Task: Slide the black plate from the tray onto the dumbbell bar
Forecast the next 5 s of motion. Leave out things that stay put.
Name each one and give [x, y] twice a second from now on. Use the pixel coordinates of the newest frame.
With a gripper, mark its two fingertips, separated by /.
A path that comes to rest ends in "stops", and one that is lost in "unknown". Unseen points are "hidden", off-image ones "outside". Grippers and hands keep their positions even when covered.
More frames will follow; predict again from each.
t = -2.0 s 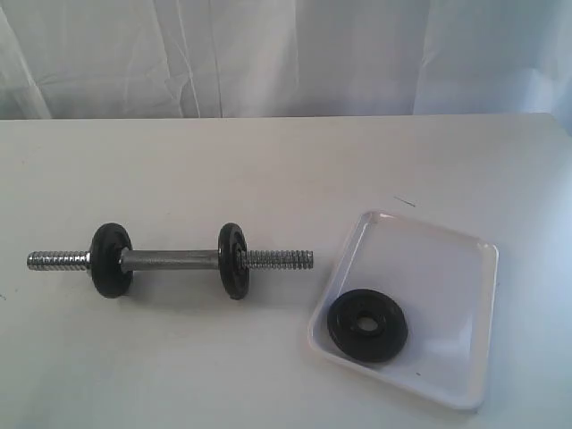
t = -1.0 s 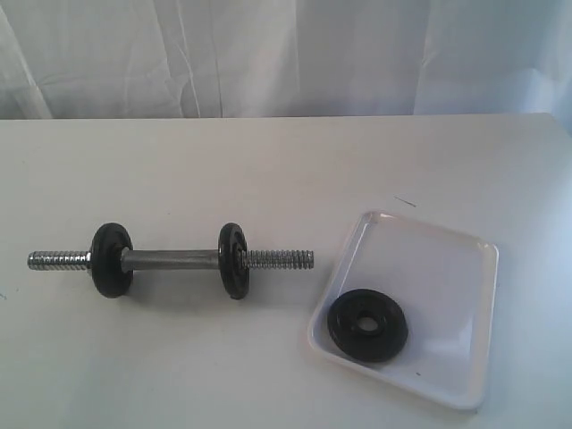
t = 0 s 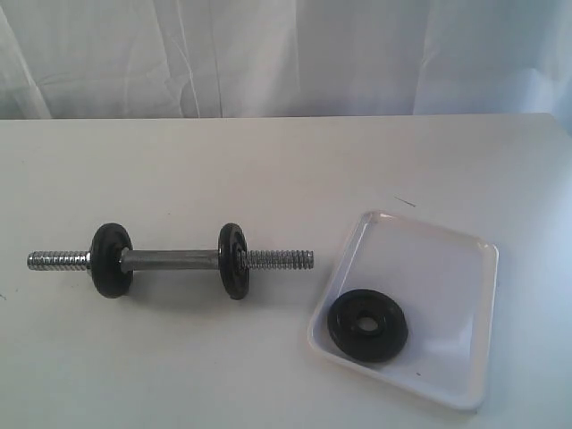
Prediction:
robot's left gripper: outside outside outside outside outside outside outside outside [34, 172]/[38, 173] [159, 240]/[161, 243] [170, 231]/[180, 288]

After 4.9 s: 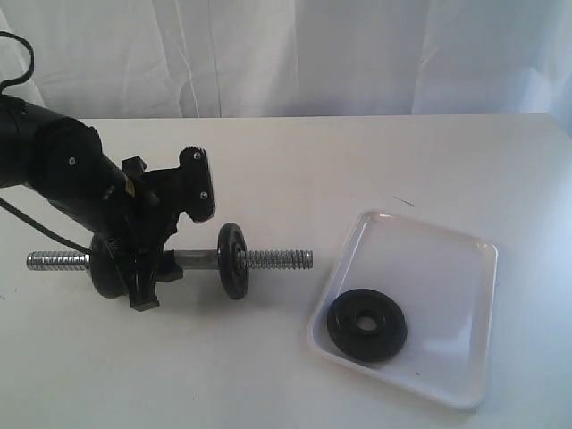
steel dumbbell bar with black plates: [171, 260] [171, 260] [171, 260] [171, 260] [171, 260] [169, 262] [156, 278] [149, 285] stops
robot's left gripper: [169, 234]/[178, 279] [178, 244]/[184, 298] [188, 248]/[195, 299] [191, 243]/[198, 294] [192, 252]/[197, 284] [191, 257]/[194, 284] [185, 264]/[188, 290] [172, 276]/[176, 302] stops

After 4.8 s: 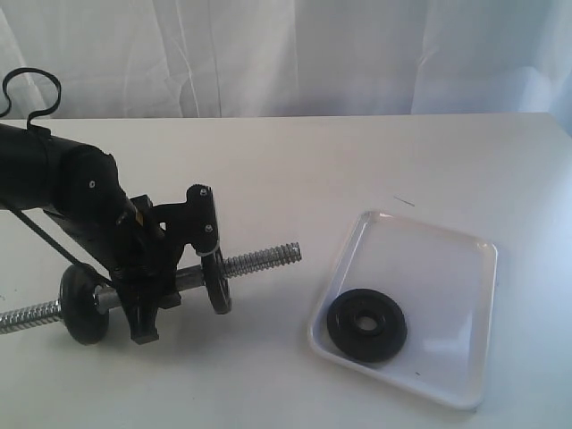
robot's left gripper: [173, 278]/[177, 305] [171, 261]/[176, 288] [170, 264]/[179, 289] [171, 269]/[180, 295] [174, 278]/[182, 303] stops
robot's right gripper: outside outside outside [564, 196]/[564, 196] [385, 258]/[389, 255] [340, 307]/[397, 266] [327, 306]/[388, 271] [326, 325]/[394, 285] [329, 310]/[398, 272] [333, 304]/[405, 270] [337, 335]/[407, 301]

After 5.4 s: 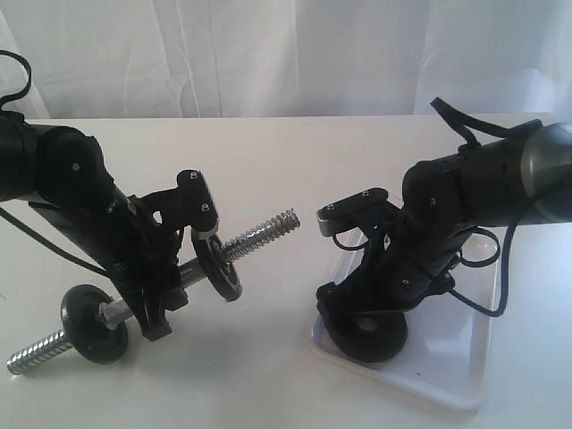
black weight plate: [367, 325] [367, 325] [369, 325] [371, 324] [373, 323] [374, 322] [374, 322] [374, 322] [384, 305] [395, 286] [390, 262]
robot's right gripper: [331, 335]/[402, 303] [328, 346]/[399, 314] [338, 353]/[406, 315] [339, 356]/[408, 318] [341, 357]/[411, 321] [344, 355]/[419, 324] [340, 353]/[415, 324] [340, 356]/[414, 327] [355, 346]/[425, 316] [357, 302]/[430, 274] [352, 280]/[427, 252]

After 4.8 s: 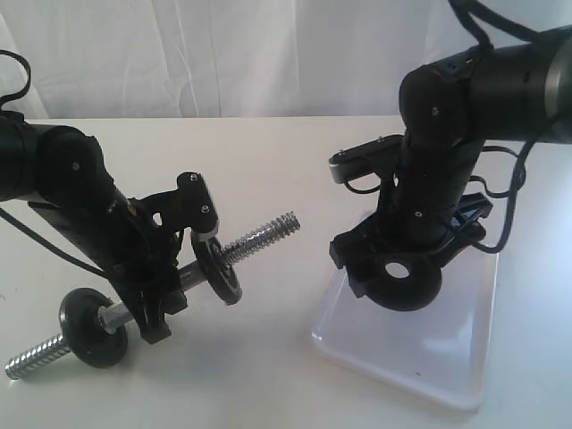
steel dumbbell bar with black plates: [154, 295] [164, 303] [174, 311] [174, 307] [169, 304] [168, 304] [167, 304] [167, 304] [167, 305] [164, 306] [161, 307]
black weight plate: [399, 272] [372, 242] [338, 207] [332, 199] [334, 208] [328, 227] [319, 236] [315, 237] [309, 240] [301, 243] [291, 245]
robot's left gripper: [174, 283]/[183, 307] [182, 289]/[189, 316] [194, 298]/[198, 327] [192, 291]/[197, 320] [187, 289]/[192, 318] [187, 288]/[192, 316] [181, 292]/[187, 321] [183, 289]/[190, 316] [185, 289]/[193, 316] [183, 292]/[191, 319] [184, 284]/[192, 311]
robot's right gripper: [357, 292]/[432, 265] [324, 252]/[399, 235] [297, 200]/[356, 218] [298, 175]/[341, 217] [301, 189]/[345, 228] [300, 205]/[343, 247] [281, 218]/[325, 261] [280, 213]/[323, 257] [277, 215]/[319, 260] [266, 222]/[310, 266] [248, 223]/[291, 265]

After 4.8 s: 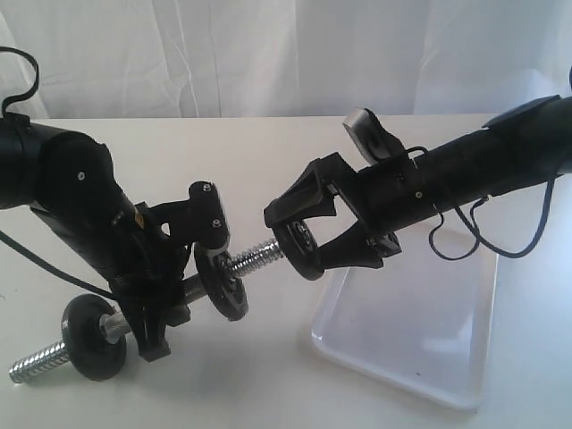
steel dumbbell bar with black plates: [160, 307] [162, 307] [164, 306] [166, 305] [155, 315] [158, 312] [162, 308] [165, 309] [163, 318] [169, 319] [168, 320]
black weight plate: [297, 243] [283, 248] [270, 253] [256, 258] [246, 273] [240, 275] [237, 274] [241, 273] [248, 289] [261, 293] [263, 295]
robot's left gripper: [181, 292]/[188, 320] [188, 280]/[197, 307] [188, 280]/[197, 307] [184, 285]/[192, 313] [174, 296]/[180, 325] [174, 296]/[180, 325] [182, 287]/[190, 315] [184, 284]/[193, 312] [185, 303]/[194, 330] [195, 305]/[205, 331] [192, 309]/[201, 335]
robot's right gripper: [259, 223]/[304, 264] [243, 219]/[285, 263] [243, 220]/[285, 263] [217, 242]/[264, 280] [206, 258]/[254, 297] [205, 258]/[255, 298] [217, 261]/[267, 298] [284, 240]/[330, 279] [345, 201]/[345, 202] [308, 180]/[308, 180] [308, 180]/[308, 180]

